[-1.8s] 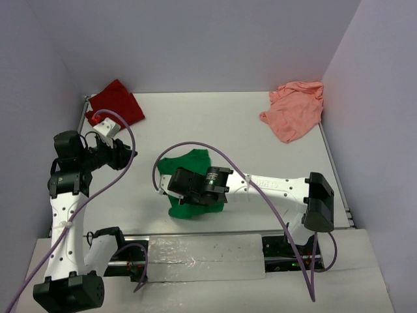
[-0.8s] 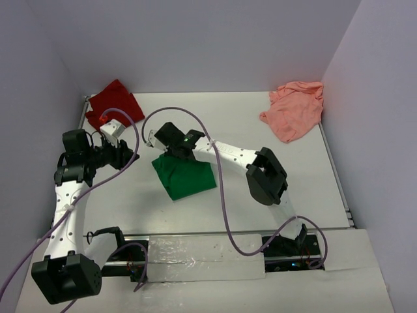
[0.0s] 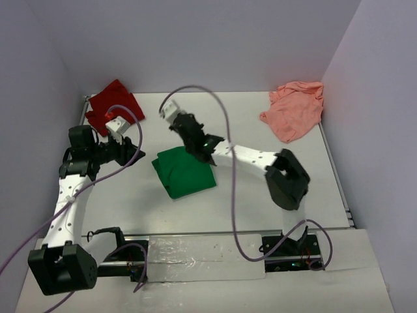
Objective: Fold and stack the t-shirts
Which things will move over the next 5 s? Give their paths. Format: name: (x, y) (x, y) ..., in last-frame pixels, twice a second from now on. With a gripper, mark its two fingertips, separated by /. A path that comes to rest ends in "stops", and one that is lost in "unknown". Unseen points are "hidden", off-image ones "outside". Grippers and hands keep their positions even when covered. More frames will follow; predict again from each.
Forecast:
green t-shirt: (184, 171) (184, 171) (184, 170) (184, 170) (184, 170) (184, 170) (184, 170) (184, 170) (181, 168) (170, 164) (149, 162)
robot's left gripper: (141, 149)/(146, 153) (182, 166)/(183, 167) (171, 166)/(171, 166) (164, 164)/(164, 164) (166, 166)/(166, 166) (167, 166)/(167, 166) (167, 166)/(167, 166) (168, 164)/(168, 164) (167, 163)/(167, 163) (154, 159)/(154, 159) (129, 161)/(129, 161)
robot's right gripper: (190, 119)/(190, 119) (239, 103)/(239, 103) (253, 117)/(253, 117) (211, 154)/(211, 154) (183, 179)/(183, 179) (177, 181)/(177, 181) (180, 179)/(180, 179) (178, 185)/(178, 185) (190, 183)/(190, 183) (211, 187)/(211, 187) (215, 168)/(215, 168)

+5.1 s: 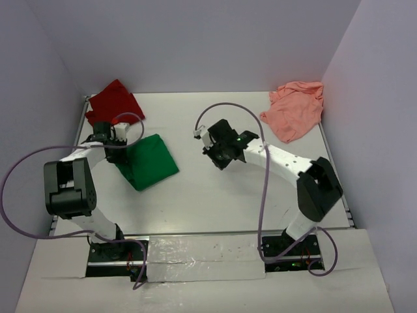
green t-shirt: (147, 162) (129, 159) (117, 158) (117, 158) (117, 158) (117, 158) (116, 156) (115, 154) (115, 153) (120, 150) (122, 149)
robot's left gripper: (127, 161)/(127, 161) (102, 158)/(102, 158) (97, 142)/(98, 142) (97, 129)/(111, 131) (105, 188)/(116, 199) (102, 185)/(113, 197) (112, 172)/(122, 184) (123, 168)/(125, 170) (123, 170)/(123, 170) (122, 147)/(122, 147) (122, 152)/(122, 152)
robot's right gripper: (216, 165)/(216, 165) (223, 146)/(223, 146) (225, 144)/(225, 144) (223, 147)/(229, 142) (224, 147)/(229, 142) (224, 147)/(230, 142) (225, 146)/(231, 141) (231, 140)/(238, 136) (233, 138)/(240, 134) stops

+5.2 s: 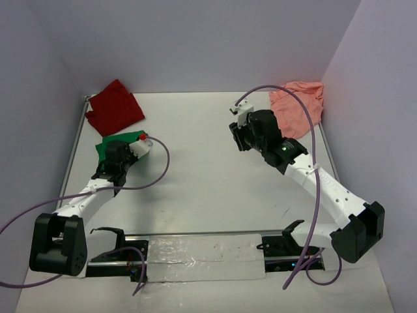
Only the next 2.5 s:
green t-shirt: (121, 149) (121, 128) (117, 108) (115, 101) stops
robot's left gripper: (121, 153)/(121, 153) (118, 126)/(118, 126) (107, 77)/(107, 77) (96, 85)/(111, 94) (51, 45)/(78, 47) (112, 109)/(132, 118)
robot's right gripper: (235, 137)/(241, 132) (236, 136)/(243, 132) (238, 139)/(244, 135) (237, 137)/(243, 133) (238, 139)/(244, 135) (251, 134)/(257, 131)

